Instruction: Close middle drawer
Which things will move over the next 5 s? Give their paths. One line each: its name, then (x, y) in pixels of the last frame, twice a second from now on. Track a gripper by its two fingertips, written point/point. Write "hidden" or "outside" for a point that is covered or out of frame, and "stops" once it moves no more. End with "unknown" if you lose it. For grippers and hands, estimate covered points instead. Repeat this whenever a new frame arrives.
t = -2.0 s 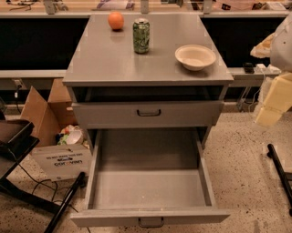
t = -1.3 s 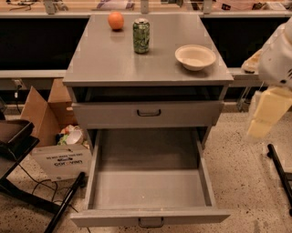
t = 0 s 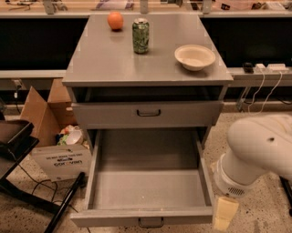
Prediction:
gray drawer with black handle: (150, 179) (150, 179) (150, 179) (150, 179) (150, 179) (150, 179) (150, 179) (150, 178) (149, 176) (149, 174) (149, 172)
robot gripper: (219, 229)/(212, 167) (217, 231)/(210, 174) (216, 231)/(208, 181) (213, 231)/(203, 207) (207, 231)/(199, 228) (196, 231)/(192, 231) (192, 231)/(190, 231) (181, 231)/(180, 228) (178, 228)/(178, 223) (177, 225)/(178, 219) (177, 222)/(177, 216)

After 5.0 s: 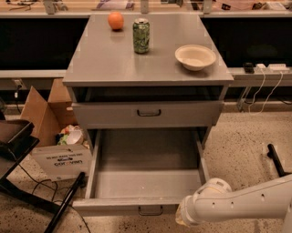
gray drawer with black handle: (149, 172) (149, 172) (149, 169) (149, 166) (149, 164) (148, 161) (148, 159) stops
robot gripper: (177, 222)/(177, 216) (176, 220)/(177, 214) (174, 214)/(175, 209) (171, 207)/(172, 202) (169, 201)/(170, 196) (168, 195)/(170, 190) (167, 189)/(169, 185) (167, 193)/(168, 189) (169, 199)/(170, 195) (174, 197)/(176, 191) (177, 195)/(178, 189)

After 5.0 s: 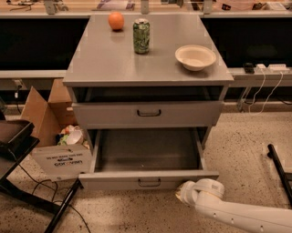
gray drawer with black handle: (148, 157) (148, 155) (148, 153) (148, 151) (148, 149) (148, 147) (147, 144) (147, 142) (147, 141) stops
robot gripper: (177, 195)/(178, 189) (176, 190)/(178, 185) (175, 185)/(177, 180) (175, 180)/(176, 175) (173, 175)/(175, 170) (172, 170)/(174, 164) (172, 163)/(174, 157) (171, 159)/(173, 154) (171, 163)/(173, 150) (170, 172)/(174, 147) (169, 174)/(173, 145)

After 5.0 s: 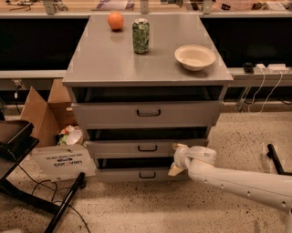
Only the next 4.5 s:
robot gripper: (169, 174)/(173, 145) (170, 160)/(172, 137) (170, 153)/(171, 135) (169, 150)/(170, 136) (169, 147)/(169, 137) (169, 147)/(169, 137) (169, 147)/(169, 137) (169, 148)/(170, 135) (168, 154)/(171, 130) (174, 149)/(172, 137)

